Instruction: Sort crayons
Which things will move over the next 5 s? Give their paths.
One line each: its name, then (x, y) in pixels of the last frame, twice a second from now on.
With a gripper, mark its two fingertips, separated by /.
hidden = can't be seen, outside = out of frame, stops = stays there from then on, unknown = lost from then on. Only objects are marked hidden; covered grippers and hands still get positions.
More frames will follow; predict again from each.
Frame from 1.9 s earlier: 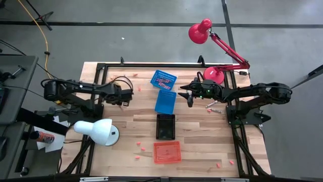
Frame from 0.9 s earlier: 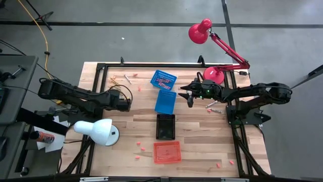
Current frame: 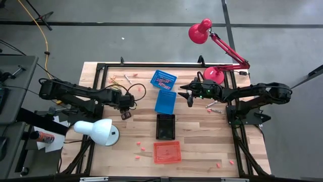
robot's left gripper: (125, 104)/(127, 107) (121, 109)/(122, 112) (129, 108)/(129, 111) (125, 106)/(123, 108) (123, 103)/(122, 106) (123, 103)/(122, 105) (123, 104)/(122, 106) (122, 105)/(121, 107) (122, 105)/(122, 105) (143, 86)/(143, 86) (153, 82)/(153, 82)

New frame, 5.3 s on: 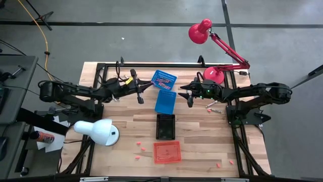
pink crayon: (153, 83) hidden hidden (164, 81) stops
robot's left gripper: (153, 82)/(153, 82) (165, 74)/(165, 74) (167, 76)/(168, 77) (163, 75)/(165, 80) (157, 84)/(158, 89) (154, 84)/(155, 90) (154, 84)/(155, 90) (154, 85)/(155, 90) (154, 85)/(155, 90) (154, 85)/(155, 91) (151, 83)/(152, 88)
robot's right gripper: (178, 93)/(180, 88) (178, 92)/(180, 87) (178, 93)/(180, 88) (178, 93)/(180, 88) (178, 93)/(180, 88) (182, 91)/(186, 88) (194, 94)/(200, 92) (195, 92)/(201, 92) (193, 93)/(199, 94) (195, 95)/(200, 95) (198, 94)/(199, 94)

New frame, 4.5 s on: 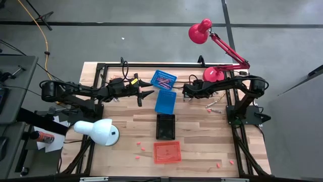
gray crayon: (193, 98) hidden hidden hidden (162, 98) (162, 109) (161, 126) (164, 133) stops
robot's right gripper: (195, 95)/(200, 95) (198, 94)/(199, 94) (196, 90)/(196, 90) (171, 85)/(171, 85) (162, 95)/(162, 94) (165, 112)/(165, 112) (164, 129)/(164, 129) (163, 131)/(162, 127) (166, 121)/(165, 114) (167, 104)/(169, 97) (164, 98)/(166, 91)

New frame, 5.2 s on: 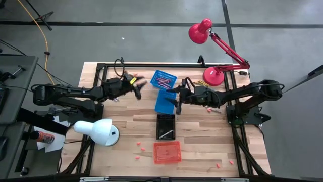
gray crayon: hidden hidden hidden hidden hidden hidden hidden (152, 100) (152, 100) (159, 115) (168, 134)
robot's left gripper: (143, 76)/(147, 81) (125, 74)/(130, 74) (125, 78)/(130, 77) (123, 79)/(128, 78) (124, 79)/(128, 79) (128, 80)/(128, 80) (145, 76)/(145, 76) (152, 100)/(152, 100) (152, 101)/(152, 101) (160, 116)/(160, 116) (168, 134)/(168, 134)

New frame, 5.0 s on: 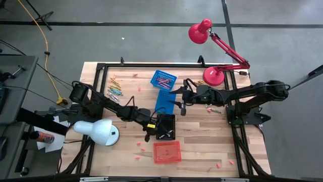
gray crayon: (168, 134) (167, 132) (166, 130) (164, 130) stops
robot's left gripper: (168, 134)/(168, 134) (170, 131)/(169, 134) (165, 110)/(165, 116) (150, 94)/(150, 100) (150, 95)/(150, 102) (150, 95)/(150, 101) (150, 94)/(150, 100) (150, 94)/(150, 100) (150, 94)/(150, 100) (150, 93)/(150, 99) (149, 90)/(150, 96)
robot's right gripper: (168, 101)/(169, 93) (168, 101)/(169, 93) (168, 101)/(169, 94) (168, 101)/(169, 94) (168, 101)/(169, 94) (187, 106)/(190, 101) (208, 103)/(214, 102) (206, 103)/(212, 103) (206, 102)/(211, 102) (208, 99)/(208, 99) (185, 92)/(185, 92)

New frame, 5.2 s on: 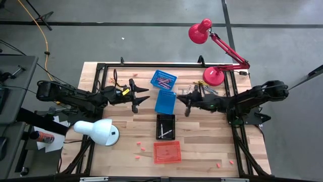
gray crayon: (178, 96) (176, 103) (175, 105) (162, 125) stops
robot's left gripper: (149, 90)/(150, 96) (149, 91)/(150, 97) (149, 91)/(150, 97) (149, 91)/(150, 97) (149, 91)/(150, 97) (150, 91)/(150, 98) (150, 92)/(150, 99) (150, 92)/(150, 98) (150, 92)/(151, 99) (145, 92)/(147, 97) (120, 99)/(122, 103)
robot's right gripper: (177, 97)/(177, 97) (176, 103)/(176, 103) (175, 107)/(175, 107) (162, 127)/(162, 127) (164, 126)/(163, 124) (163, 125)/(162, 122) (171, 112)/(171, 109) (179, 100)/(180, 97) (171, 102)/(172, 99) (171, 102)/(171, 98) (171, 99)/(171, 96)

